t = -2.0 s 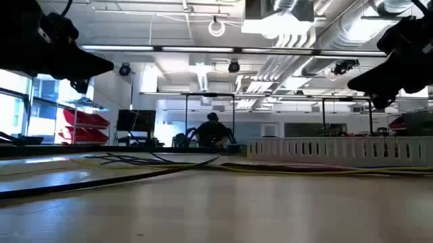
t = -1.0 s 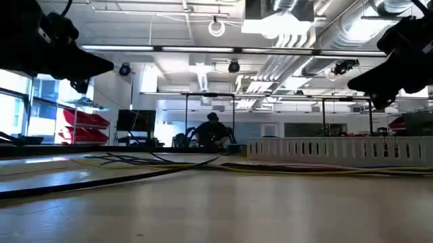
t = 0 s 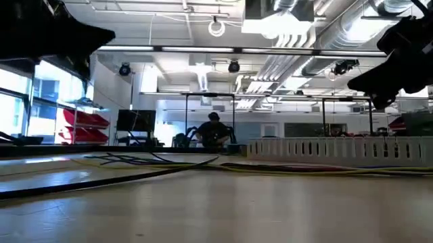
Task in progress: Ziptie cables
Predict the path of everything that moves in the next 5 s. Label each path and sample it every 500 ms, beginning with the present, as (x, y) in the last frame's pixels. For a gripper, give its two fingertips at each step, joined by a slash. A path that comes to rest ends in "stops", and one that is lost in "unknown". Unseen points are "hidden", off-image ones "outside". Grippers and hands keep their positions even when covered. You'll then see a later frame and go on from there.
multicolored cable bundle: (298, 168) (298, 168) (298, 168) (298, 168) (298, 168) (295, 158) (291, 126) (286, 82) (260, 70) (264, 68) (269, 66)
black zip tie: (101, 182) (101, 182) (101, 182) (101, 182) (101, 182) (105, 183) (104, 182) (83, 177) (115, 182) stops
left gripper: (114, 34)/(112, 36) (162, 0)/(159, 2) (318, 53)/(306, 65) (356, 99)/(342, 104) (393, 144)/(378, 143) (418, 117)/(404, 115) (421, 9)/(414, 14) outside outside outside outside
right gripper: (348, 84)/(351, 86) (348, 84)/(351, 86) (348, 84)/(351, 86) (348, 84)/(351, 86) (348, 84)/(351, 86) (348, 84)/(351, 86) (349, 85)/(351, 86) (349, 86)/(352, 87) (345, 81)/(347, 84) (325, 60)/(324, 68) (304, 39)/(301, 52)

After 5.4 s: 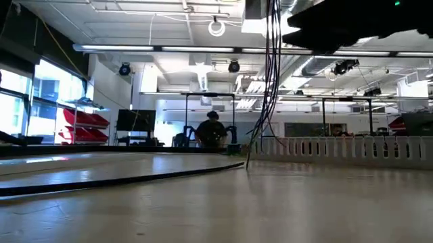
multicolored cable bundle: (272, 64) (281, 60) (297, 63) (292, 105) (277, 152) (250, 168) (230, 173) (221, 174) stops
black zip tie: (118, 181) (118, 181) (118, 181) (118, 181) (118, 181) (121, 185) (127, 184) (129, 184) (129, 184) (137, 185) (172, 178)
left gripper: outside outside (211, 0)/(207, 0) (202, 45)/(198, 46) (169, 71)/(166, 73) (129, 72)/(125, 74) (71, 107)/(62, 101) outside outside (0, 206)/(0, 192) (133, 202)/(147, 190)
right gripper: (288, 22)/(283, 39) (261, 62)/(264, 67) (310, 93)/(310, 92) (342, 132)/(340, 128) (355, 171)/(350, 165) (330, 177)/(322, 169) (326, 150)/(308, 147) (321, 126)/(295, 122) (351, 111)/(313, 110) (412, 96)/(348, 97) (374, 104)/(334, 101)

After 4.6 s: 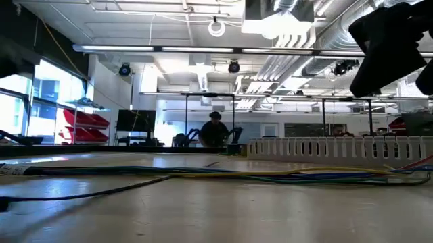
multicolored cable bundle: (220, 174) (220, 174) (220, 174) (220, 174) (220, 174) (220, 174) (221, 171) (220, 162) (216, 165) stops
black zip tie: (139, 185) (172, 178) (172, 178) (172, 178) (172, 178) (169, 176) (200, 174) (229, 152) (227, 152) (227, 154) (221, 157)
left gripper: (0, 206)/(0, 192) (127, 171)/(140, 160) (119, 60)/(123, 54) (189, 132)/(175, 133) (180, 32)/(166, 49) (159, 28)/(147, 48) (153, 25)/(142, 49) (224, 103)/(206, 107) (268, 108)/(240, 103) (253, 99)/(246, 99) (247, 101)/(240, 100)
right gripper: (425, 92)/(356, 95) (365, 105)/(327, 102) (340, 104)/(306, 104) (397, 90)/(324, 90) (212, 220)/(160, 161) (135, 201)/(124, 181) (184, 181)/(176, 170) (244, 81)/(247, 83) (239, 75)/(242, 77) (239, 80)/(242, 82) (237, 81)/(240, 82)

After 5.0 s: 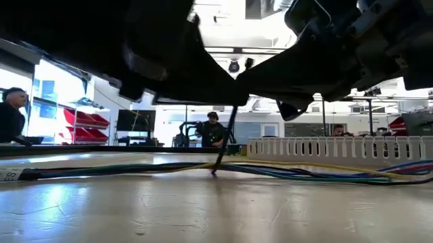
black zip tie: (221, 157) (213, 162) (220, 165) (221, 165) (222, 165) (222, 165) (225, 165) (239, 164) (241, 165) stops
left gripper: (247, 101)/(240, 100) (217, 120)/(213, 120) (227, 126)/(223, 126) (228, 127)/(224, 126) (229, 127)/(225, 126) (229, 127)/(225, 126) (229, 127)/(224, 126) (229, 127)/(225, 126) (229, 126)/(225, 125) (229, 124)/(225, 124) (228, 120)/(223, 121)
right gripper: (237, 81)/(240, 82) (238, 123)/(232, 112) (214, 160)/(204, 153) (208, 160)/(202, 155) (203, 161)/(201, 157) (203, 160)/(198, 154) (195, 160)/(192, 152) (203, 161)/(201, 158) (215, 145)/(212, 142) (236, 140)/(232, 135) (270, 160)/(262, 152)

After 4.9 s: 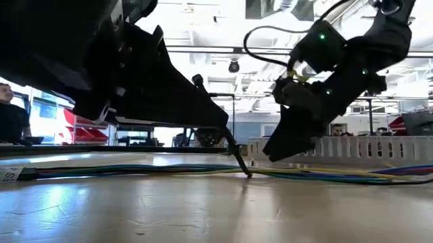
multicolored cable bundle: (216, 169) (216, 169) (216, 169) (216, 169) (216, 169) (216, 169) (216, 169) (216, 169) (221, 169) (225, 169) (225, 170)
black zip tie: (242, 165) (243, 165) (244, 165) (245, 165) (245, 165) (248, 165) (248, 165) (248, 165) (253, 151) (258, 137) (290, 138)
left gripper: (227, 121)/(223, 121) (228, 119)/(224, 119) (229, 117)/(225, 118) (230, 117)/(226, 118) (231, 117)/(227, 118) (235, 120)/(231, 121) (235, 120)/(231, 121) (235, 121)/(231, 122) (248, 107)/(244, 108) (260, 93)/(256, 95) (283, 105)/(279, 107)
right gripper: (272, 160)/(265, 152) (262, 160)/(254, 152) (252, 161)/(244, 153) (245, 136)/(237, 132) (294, 161)/(289, 157) (280, 155)/(277, 152) (257, 161)/(246, 157) (244, 163)/(234, 155) (245, 155)/(238, 150) (246, 148)/(243, 144) (278, 138)/(275, 134)

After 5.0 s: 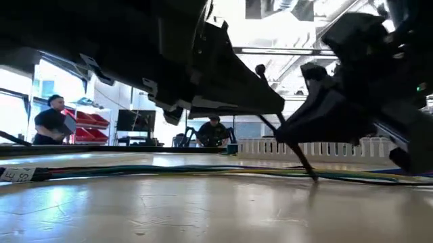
black zip tie: (290, 138) (309, 132) (314, 122) (316, 115) (316, 112) (316, 112) (317, 104) (319, 99) (320, 102) (319, 112) (319, 118)
left gripper: (283, 105)/(279, 107) (302, 95)/(296, 97) (326, 78)/(321, 81) (337, 70)/(331, 73) (338, 69)/(332, 72) (337, 70)/(331, 73) (337, 69)/(331, 72) (337, 73)/(331, 76) (335, 82)/(328, 85) (332, 86)/(326, 89) (331, 86)/(325, 88)
right gripper: (278, 138)/(275, 134) (294, 130)/(290, 126) (292, 122)/(289, 117) (291, 113)/(288, 108) (290, 110)/(288, 105) (291, 112)/(289, 107) (290, 99)/(287, 95) (290, 89)/(287, 85) (292, 91)/(289, 87) (292, 107)/(288, 101) (292, 116)/(292, 94)

